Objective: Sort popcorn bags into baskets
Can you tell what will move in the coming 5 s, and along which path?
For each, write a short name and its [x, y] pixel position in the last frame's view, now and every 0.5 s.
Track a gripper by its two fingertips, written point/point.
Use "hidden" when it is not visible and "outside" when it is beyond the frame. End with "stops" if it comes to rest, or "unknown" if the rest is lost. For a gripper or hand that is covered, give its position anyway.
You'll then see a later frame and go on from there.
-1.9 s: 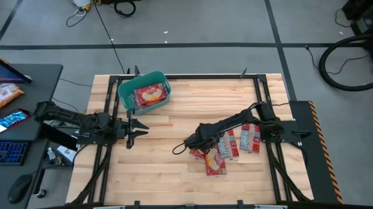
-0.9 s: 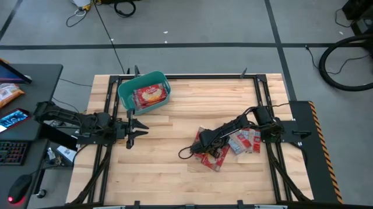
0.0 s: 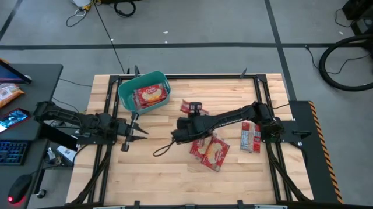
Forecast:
red popcorn bag: [194, 110] [178, 102] [156, 93] [144, 93] [148, 94] [150, 95] stops
red popcorn bag: [216, 154] [216, 154] [216, 154] [216, 154] [216, 154] [216, 154] [216, 154] [216, 154] [216, 151] [211, 134] [208, 123]
red popcorn bag: [203, 143] [203, 143] [203, 143] [203, 143] [203, 143] [203, 143] [203, 143] [203, 143] [203, 143] [197, 136] [193, 132]
robot's left gripper: [149, 134]/[148, 138] [149, 138]/[147, 142] [144, 142]/[142, 146] [144, 143]/[142, 147] [144, 143]/[142, 147] [144, 143]/[142, 147] [147, 126]/[147, 130] [146, 121]/[147, 125] stops
robot's right gripper: [192, 114]/[192, 114] [177, 106]/[177, 106] [160, 99]/[160, 99] [148, 93]/[148, 93] [152, 92]/[152, 89] [162, 113]/[162, 109] [190, 139]/[189, 135] [209, 152]/[209, 146] [217, 162]/[218, 156] [212, 136]/[211, 130] [205, 133]/[205, 128]

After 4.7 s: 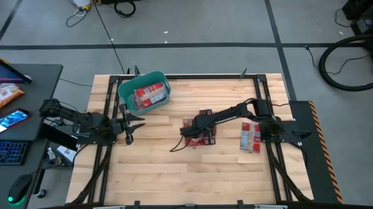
red popcorn bag: [207, 124] [208, 123] [207, 122] [207, 121] [207, 121] [206, 121] [199, 124] [191, 124] [176, 116] [159, 107] [150, 96]
robot's left gripper: [145, 120]/[146, 124] [145, 120]/[146, 124] [145, 120]/[146, 124] [145, 120]/[146, 124] [145, 120]/[146, 124] [145, 120]/[146, 124] [145, 120]/[146, 124] [145, 120]/[146, 124] [146, 124]/[146, 128] [146, 132]/[145, 136] [145, 136]/[144, 140]
robot's right gripper: [211, 131]/[210, 125] [204, 139]/[204, 132] [206, 143]/[207, 133] [208, 139]/[209, 131] [209, 135]/[209, 132] [207, 133]/[207, 133] [202, 125]/[202, 125] [193, 114]/[193, 114] [176, 103]/[176, 103] [160, 98]/[160, 98] [149, 90]/[149, 90]

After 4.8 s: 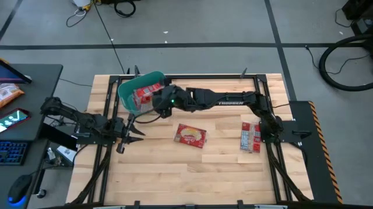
red popcorn bag: [149, 100] [150, 90] [155, 85] [158, 85] [158, 86] [157, 87] [157, 89] [154, 89] stops
robot's left gripper: [145, 135]/[144, 139] [146, 136]/[144, 140] [146, 135]/[145, 139] [146, 135]/[145, 139] [146, 135]/[145, 139] [146, 135]/[145, 139] [146, 135]/[145, 139] [146, 135]/[145, 139] [147, 130]/[146, 135] [147, 125]/[147, 130] [157, 124]/[157, 128]
robot's right gripper: [153, 93]/[153, 93] [149, 80]/[149, 80] [156, 71]/[156, 71] [158, 73]/[158, 73] [157, 77]/[157, 77] [157, 80]/[157, 79] [157, 80]/[158, 76] [161, 81]/[162, 77] [169, 114]/[169, 109] [192, 131]/[192, 126] [199, 131]/[200, 126]

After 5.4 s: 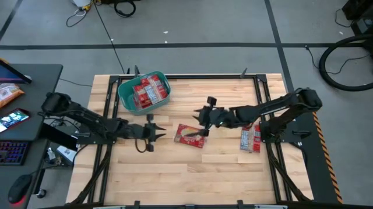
red popcorn bag: [190, 136] [190, 136] [190, 136] [190, 136] [190, 135] [188, 134] [172, 105] [143, 88] [142, 90] stops
robot's left gripper: [166, 130]/[166, 134] [171, 136]/[170, 144] [172, 139]/[171, 148] [178, 140]/[177, 148] [180, 135]/[178, 142] [176, 137]/[176, 138] [162, 114]/[162, 114] [139, 98]/[139, 98] [142, 98]/[145, 102] [159, 109]/[160, 114] [159, 109]/[160, 114]
robot's right gripper: [193, 117]/[194, 112] [191, 122]/[192, 117] [193, 122]/[195, 117] [194, 122]/[195, 117] [194, 122]/[195, 117] [194, 122]/[195, 118] [194, 122]/[195, 118] [194, 122]/[195, 118] [198, 123]/[199, 118] [237, 134]/[239, 130] [242, 148]/[245, 144]

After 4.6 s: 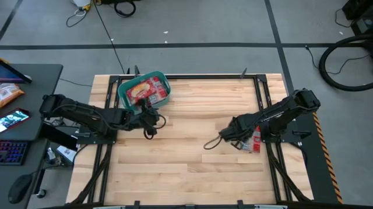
red popcorn bag: [251, 138] [242, 140] [195, 142] [194, 142] [194, 141] [194, 141] [189, 132] [169, 112] [145, 89] [142, 89] [141, 89]
robot's left gripper: [159, 109]/[160, 114] [159, 109]/[160, 114] [162, 120]/[162, 126] [171, 132]/[170, 138] [184, 141]/[181, 149] [184, 139]/[182, 144] [179, 133]/[179, 133] [158, 105]/[158, 105] [139, 95]/[139, 95] [143, 98]/[147, 102] [150, 109]/[152, 113]
robot's right gripper: [244, 138]/[246, 135] [233, 148]/[235, 145] [201, 141]/[201, 136] [201, 139]/[201, 135] [203, 138]/[204, 134] [202, 139]/[203, 134] [203, 139]/[204, 134] [204, 134]/[205, 130] [203, 134]/[204, 130] [203, 134]/[204, 130] [207, 124]/[209, 120]

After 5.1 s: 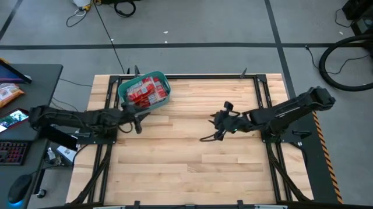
robot's left gripper: [149, 108]/[151, 112] [145, 107]/[146, 111] [142, 106]/[143, 110] stops
robot's right gripper: [208, 121]/[210, 117] [217, 112]/[219, 108] [227, 107]/[228, 103] [232, 106]/[233, 102] [235, 103]/[236, 100] stops

